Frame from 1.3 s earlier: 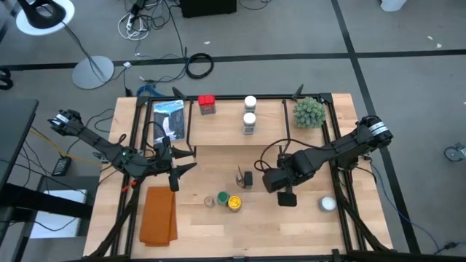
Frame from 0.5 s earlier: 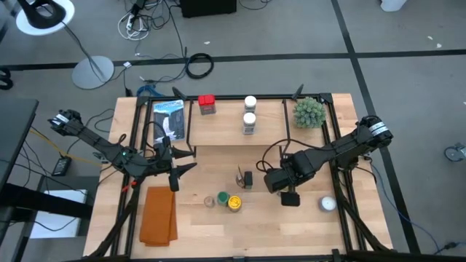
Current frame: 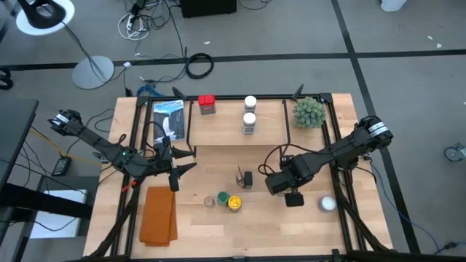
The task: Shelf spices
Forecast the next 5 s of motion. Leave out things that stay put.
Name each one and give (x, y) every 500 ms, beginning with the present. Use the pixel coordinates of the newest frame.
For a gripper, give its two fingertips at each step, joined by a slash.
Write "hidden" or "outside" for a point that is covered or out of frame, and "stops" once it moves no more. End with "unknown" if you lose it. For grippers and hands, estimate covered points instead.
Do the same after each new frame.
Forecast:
robot's right gripper: (288, 194)/(285, 175) (286, 198)/(281, 180) (285, 197)/(281, 183) (284, 196)/(281, 182) (285, 170)/(283, 155) (280, 142)/(278, 128) (273, 120)/(271, 107) (275, 117)/(273, 104) (274, 115)/(273, 102) (271, 115)/(269, 97) (273, 112)/(272, 94)

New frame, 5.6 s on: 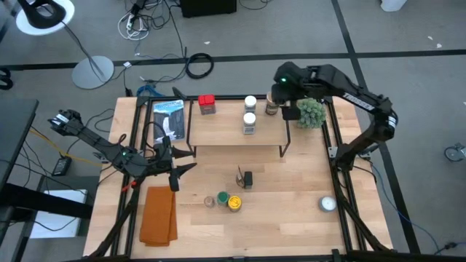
robot's right gripper: (280, 107)/(280, 86) (284, 125)/(293, 109) (275, 170)/(282, 153) (251, 194)/(254, 175) (243, 209)/(244, 190) (237, 210)/(237, 191) (237, 209)/(236, 196) (235, 207)/(234, 199) (235, 208)/(234, 201) (233, 195)/(232, 186) (232, 190)/(232, 182)

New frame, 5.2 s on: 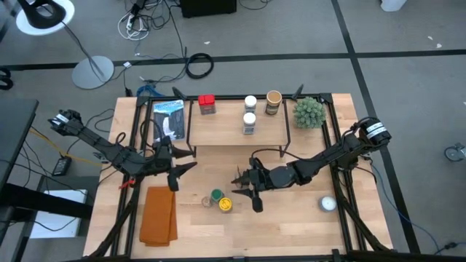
robot's left gripper: (195, 152)/(197, 162) (200, 158)/(202, 168) (208, 165)/(210, 175) (209, 164)/(211, 175) (207, 155)/(212, 174) (208, 158)/(212, 175) (216, 162)/(216, 182) (219, 177)/(214, 195) (221, 188)/(214, 203) (223, 193)/(219, 205) (221, 193)/(217, 204)
robot's right gripper: (232, 191)/(232, 183) (235, 192)/(234, 184) (237, 198)/(237, 190) (239, 202)/(238, 193) (240, 201)/(239, 193) (240, 201)/(239, 193) (240, 201)/(239, 193) (240, 200)/(240, 193) (244, 207)/(243, 199) (256, 223)/(254, 216) (272, 225)/(272, 218)

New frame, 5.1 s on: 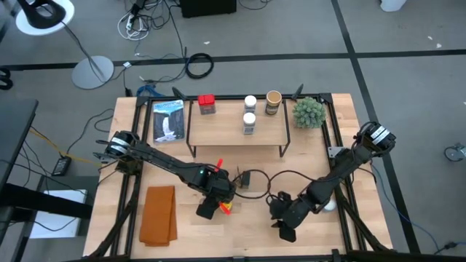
robot's left gripper: (222, 192)/(218, 203) (224, 186)/(220, 197) (224, 164)/(222, 175) (224, 117)/(224, 128) (227, 106)/(228, 115) (228, 105)/(230, 115) (234, 102)/(236, 112) (233, 101)/(235, 111) (231, 103)/(234, 112) (230, 102)/(234, 114) (229, 95)/(232, 109)
robot's right gripper: (272, 226)/(272, 219) (274, 229)/(274, 221) (275, 226)/(275, 219) (276, 221)/(276, 213) (274, 214)/(275, 207) stops

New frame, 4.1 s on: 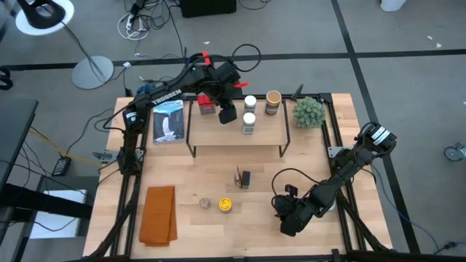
robot's left gripper: (231, 103)/(234, 112) (230, 102)/(233, 114) (228, 94)/(231, 107) (229, 111)/(232, 125) (253, 153)/(253, 169) (275, 168)/(277, 184) (239, 147)/(244, 161) (223, 117)/(230, 129) (218, 109)/(225, 120) (221, 114)/(224, 118) (222, 117)/(222, 117)
robot's right gripper: (276, 215)/(276, 208) (276, 215)/(276, 208) (275, 216)/(276, 209) (276, 219)/(277, 212) (280, 223)/(281, 216) (278, 225)/(278, 217) (276, 222)/(277, 214) (274, 217)/(275, 209) (274, 213)/(275, 206) stops

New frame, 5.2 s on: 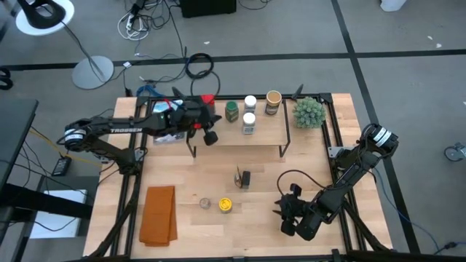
robot's left gripper: (221, 117)/(221, 117) (222, 118)/(222, 118) (227, 115)/(227, 115) (229, 106)/(229, 106) (226, 99)/(226, 99) (227, 108)/(227, 108) (233, 120)/(233, 120) (234, 117)/(234, 117) (233, 115)/(233, 115) (231, 113)/(231, 113) (229, 112)/(229, 112)

